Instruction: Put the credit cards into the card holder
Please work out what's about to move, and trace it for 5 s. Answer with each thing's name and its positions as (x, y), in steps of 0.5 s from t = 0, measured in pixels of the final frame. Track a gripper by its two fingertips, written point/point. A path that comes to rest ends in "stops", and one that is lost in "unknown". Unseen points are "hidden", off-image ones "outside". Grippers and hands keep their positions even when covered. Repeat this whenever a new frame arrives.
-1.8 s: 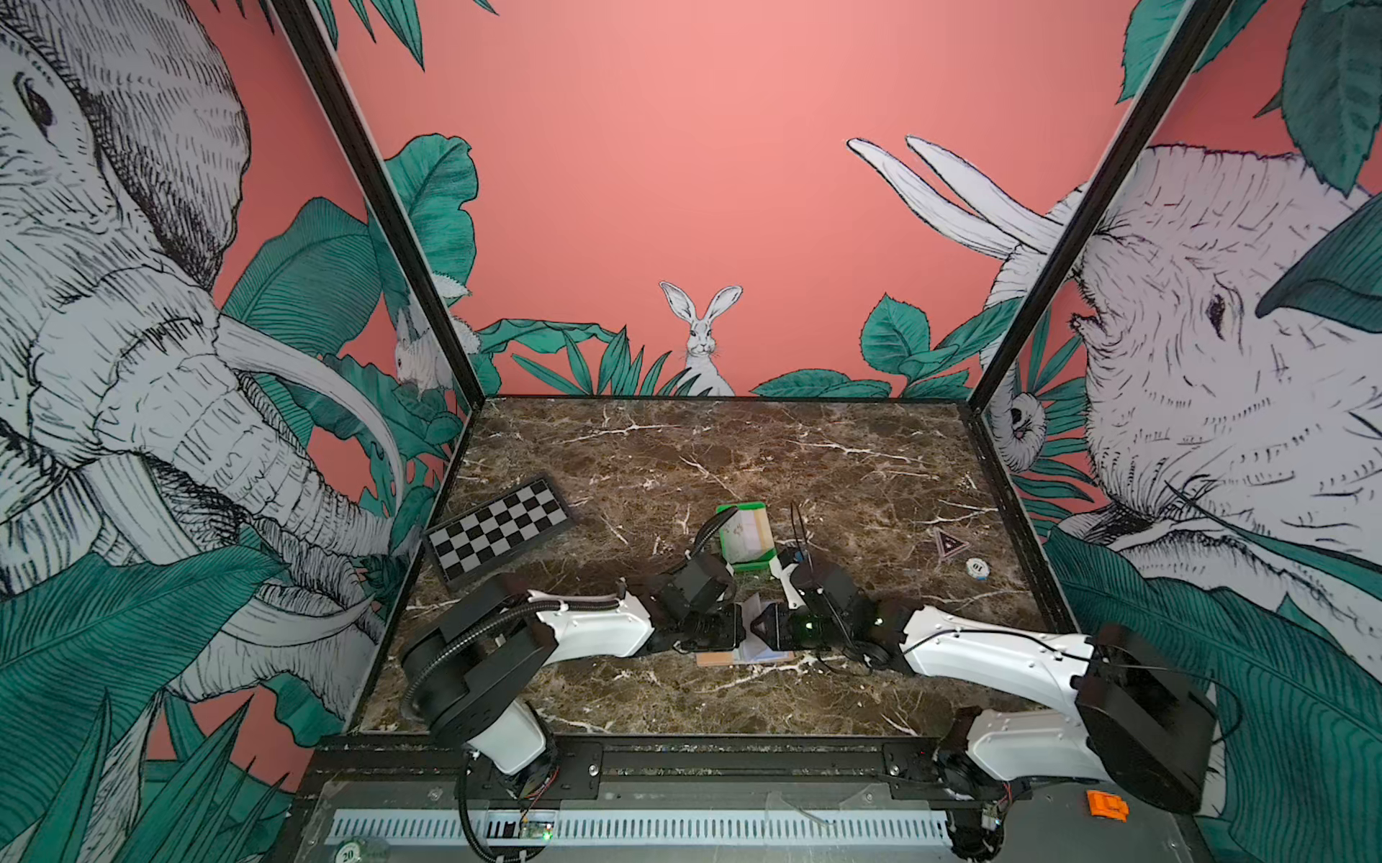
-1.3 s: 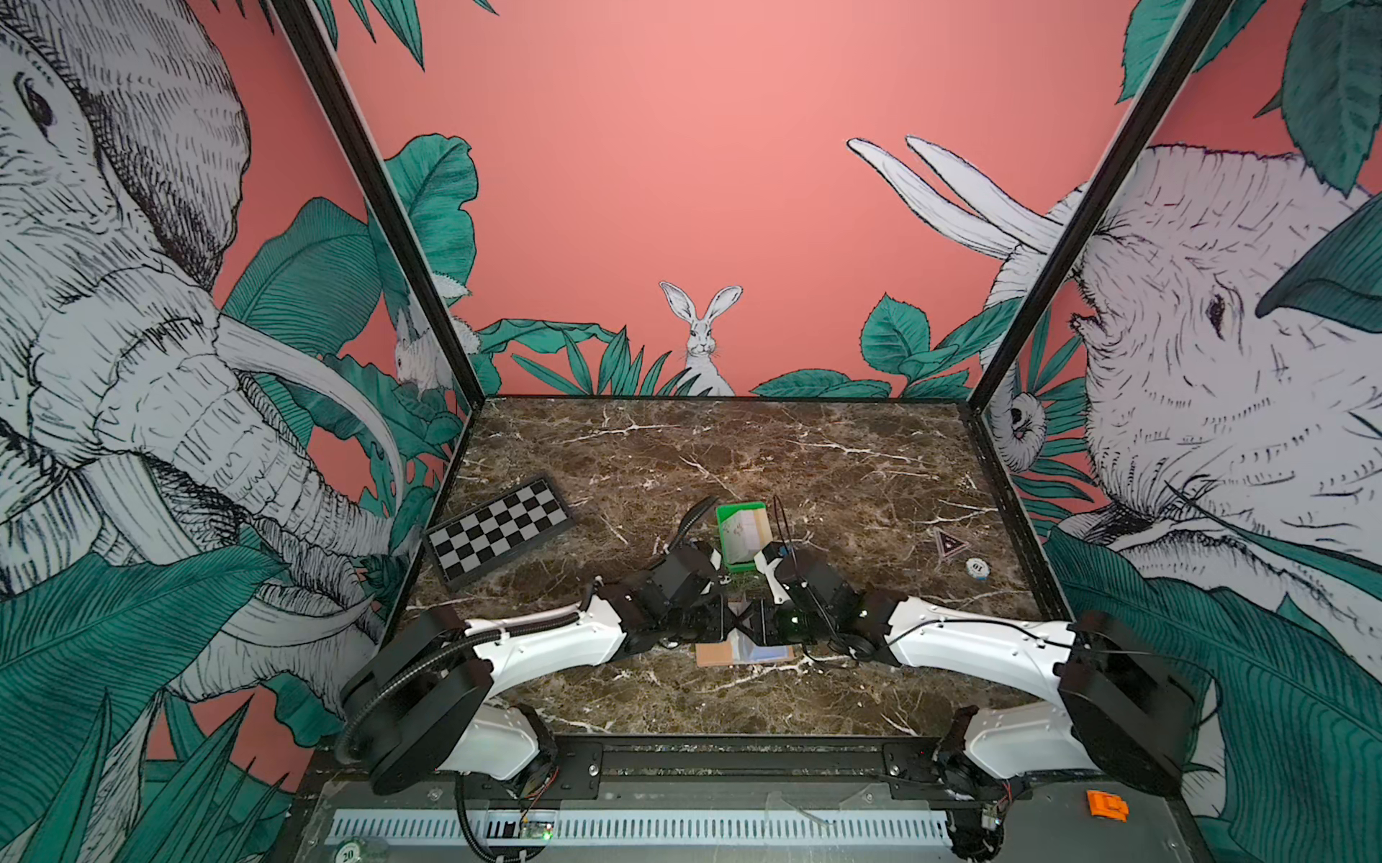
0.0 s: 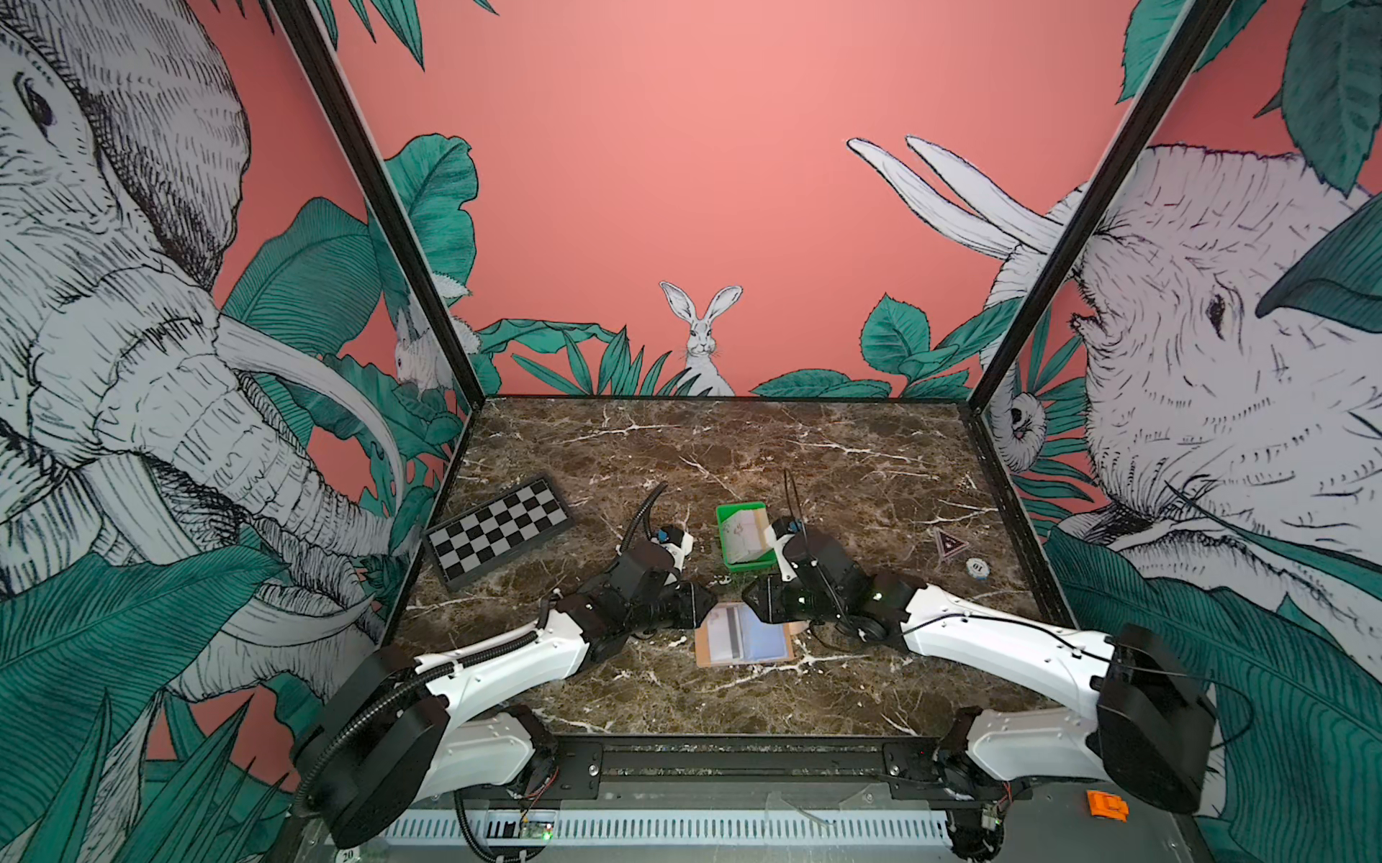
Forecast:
robot's left gripper: (710, 599)/(718, 599) (733, 568)/(741, 569) (745, 562)/(752, 563) (734, 542)/(741, 542) stops
robot's right gripper: (743, 595)/(760, 594) (778, 563)/(798, 564) (778, 543)/(801, 544) (757, 537)/(788, 539) (748, 544)/(780, 545) (741, 548)/(773, 549) (742, 545)/(774, 547) (746, 540)/(779, 541) (752, 533)/(785, 534) (754, 529)/(781, 531) (753, 530)/(768, 533)

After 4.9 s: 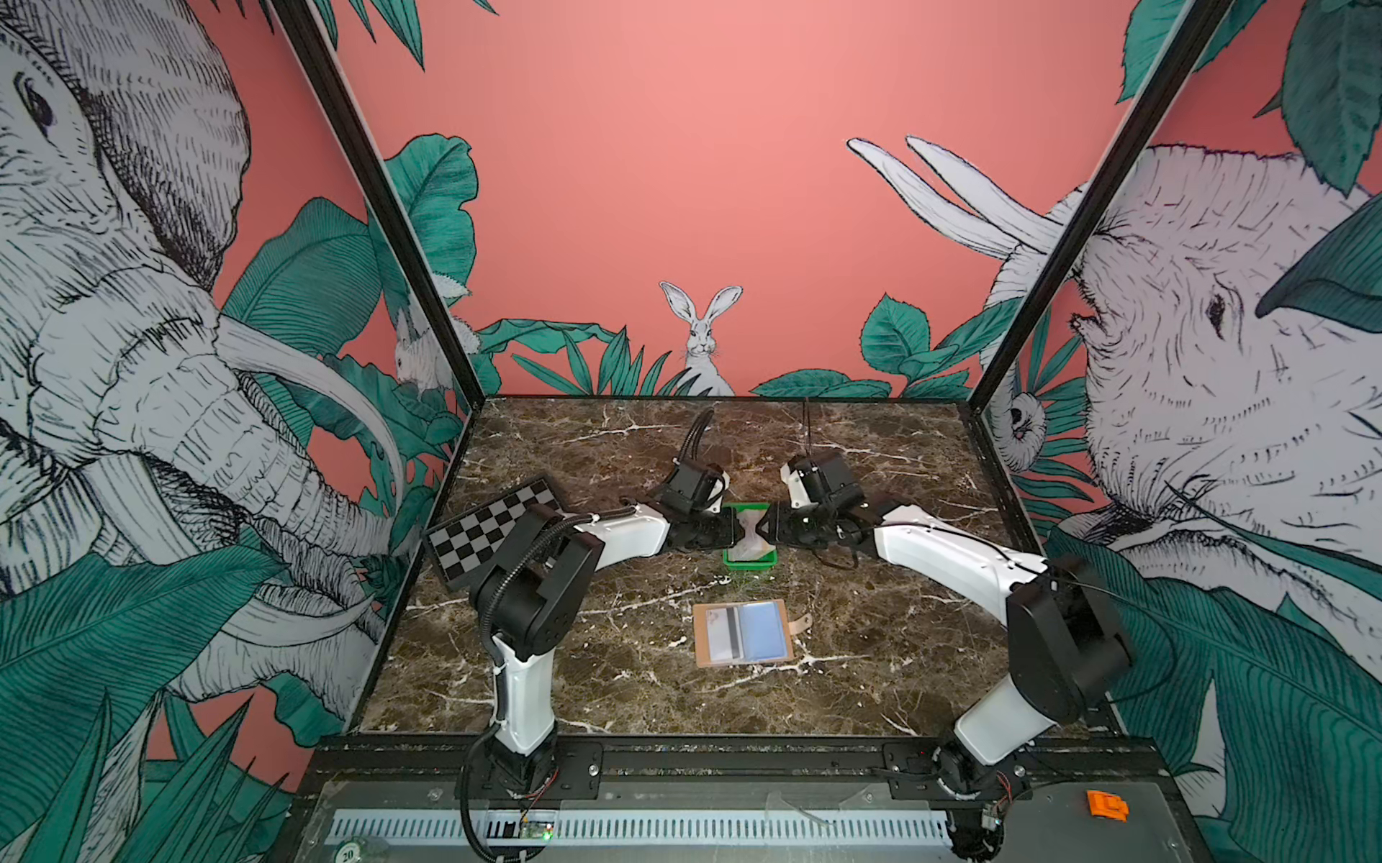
pale pink credit card: (747, 533) (747, 533) (747, 533) (747, 533) (749, 533) (762, 534) (786, 542) (793, 546) (787, 548) (778, 560) (759, 579)
robot's left gripper: (738, 536)/(745, 535) (739, 535)/(746, 534) (740, 534)/(747, 534) (740, 535)/(747, 534) (732, 532)/(742, 532) (730, 540)/(742, 539) (730, 561)/(740, 559) (757, 559)/(763, 557) (774, 561)/(779, 559) (778, 557)/(779, 556) (759, 572)/(759, 572)
robot's right gripper: (756, 529)/(772, 533) (751, 533)/(761, 535) (751, 540)/(757, 542) (749, 539)/(750, 539) (755, 536)/(755, 536) (768, 538)/(769, 538) (796, 559)/(796, 559) (806, 565)/(806, 565) (798, 568)/(798, 568) (799, 573)/(799, 573) (797, 593)/(798, 594)

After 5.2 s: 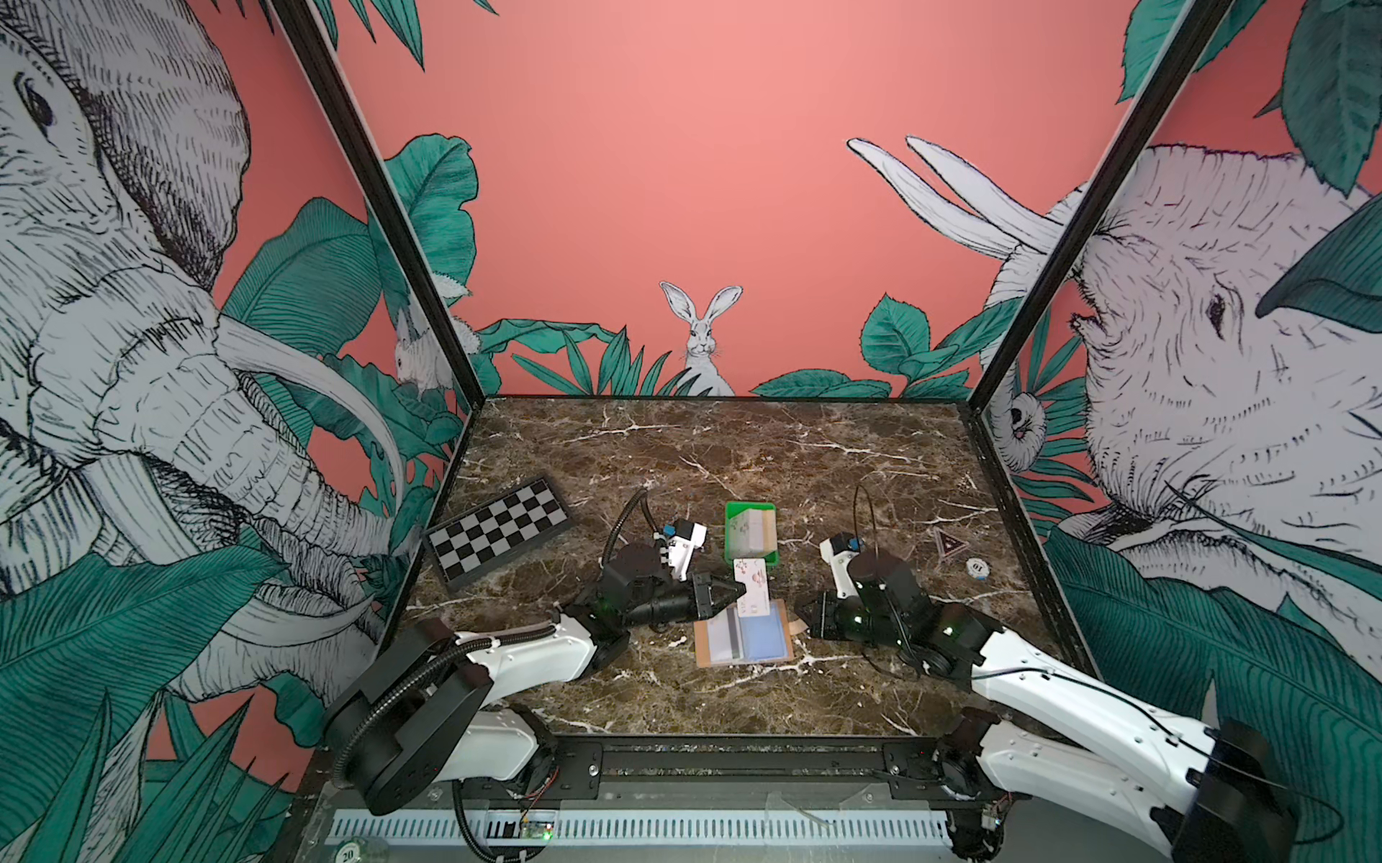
pale pink credit card: (751, 587) (730, 602) (728, 608) (724, 614) (722, 620) (725, 622) stops
robot's left gripper: (744, 589)/(744, 589) (724, 604)/(724, 604) (722, 611)/(723, 611) (719, 611)/(720, 611) (716, 622)/(717, 622) (719, 622)/(720, 621) (725, 620)/(727, 620) stops
robot's right gripper: (796, 607)/(797, 608) (797, 618)/(799, 618) (787, 631)/(793, 631) (783, 630)/(790, 630) (779, 632)/(787, 633) (780, 632)/(787, 633) (780, 633)/(787, 633) (782, 632)/(788, 632) (786, 632)/(792, 633) (790, 639)/(799, 640) (798, 642)/(805, 643)

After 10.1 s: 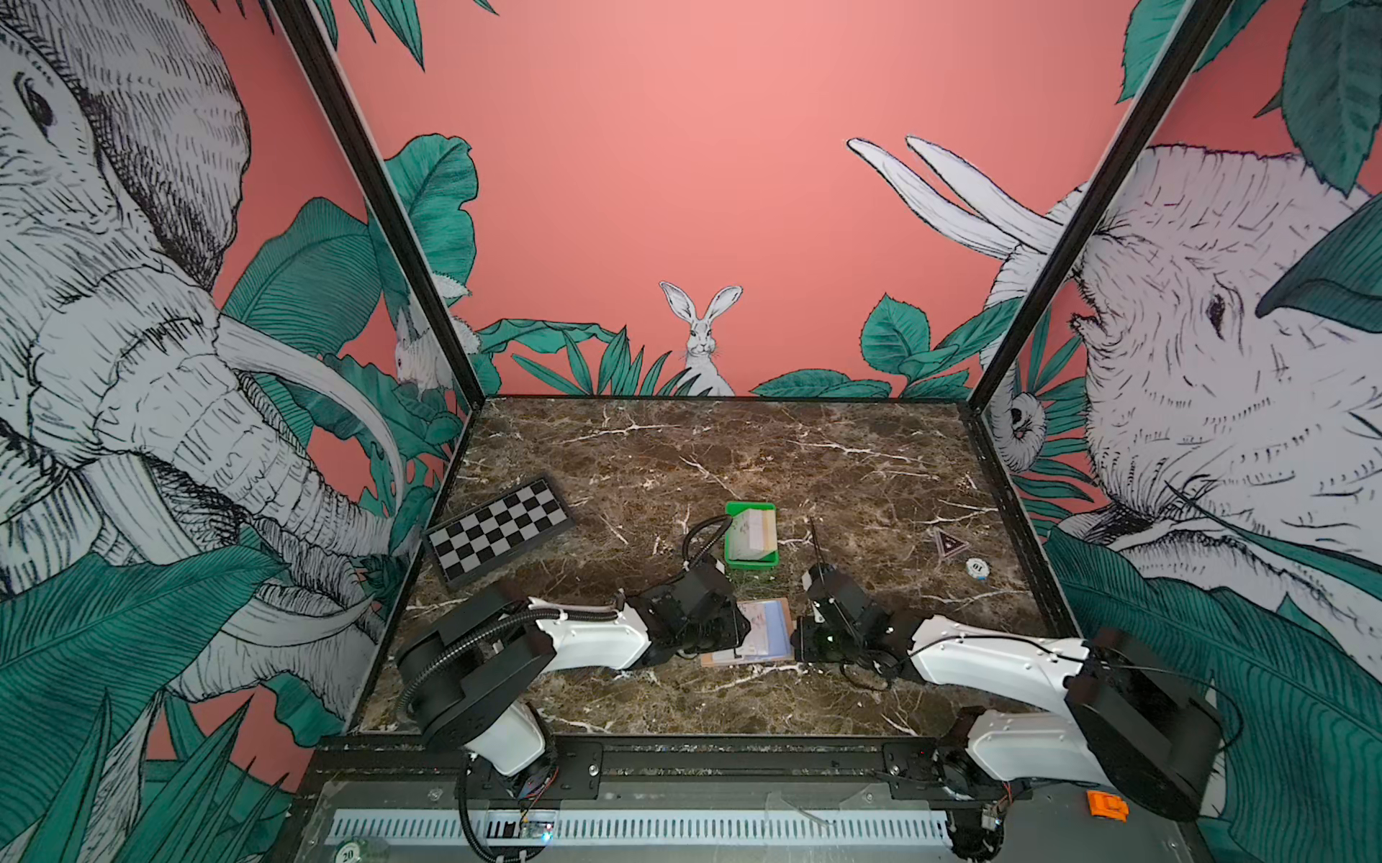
robot's left gripper: (735, 628)/(748, 626) (746, 630)/(758, 628) (747, 632)/(759, 630) (752, 637)/(760, 636) (743, 639)/(757, 639) (752, 635)/(759, 635) stops

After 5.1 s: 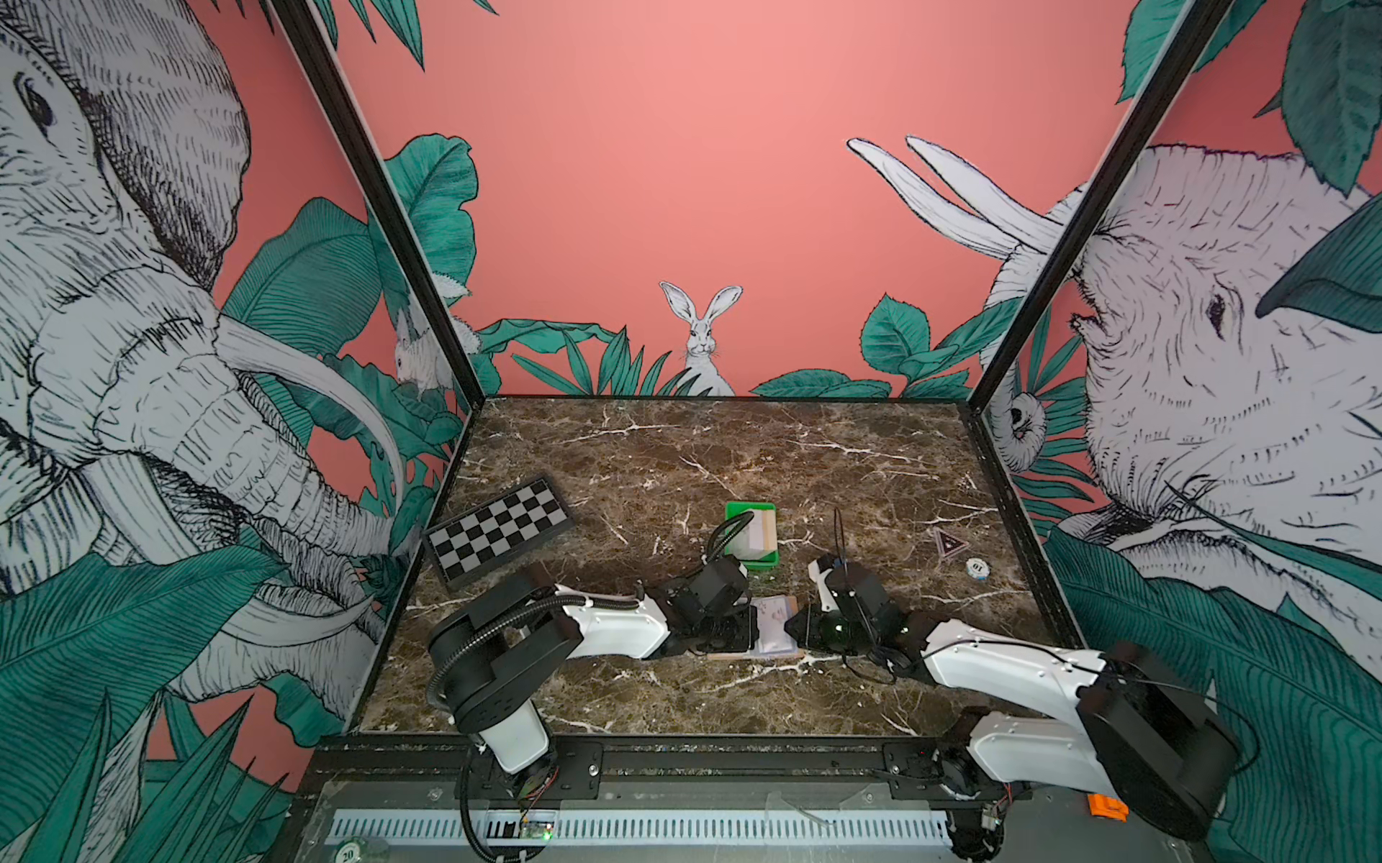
robot's left gripper: (757, 636)/(759, 636) (760, 634)/(763, 634) (745, 617)/(751, 616) (732, 614)/(740, 613) (734, 622)/(742, 621) (736, 623)/(744, 622) (722, 621)/(731, 620) (718, 591)/(728, 590) (723, 540)/(729, 540) (735, 530)/(739, 530) (740, 530)/(745, 530)
robot's right gripper: (784, 628)/(788, 629) (782, 627)/(785, 628) (762, 621)/(770, 621) (745, 623)/(756, 622) (748, 623)/(764, 622) (748, 624)/(775, 622) (764, 623)/(805, 619) (779, 581)/(820, 582) (756, 541)/(794, 544) (746, 534)/(783, 538) (746, 538)/(783, 542)

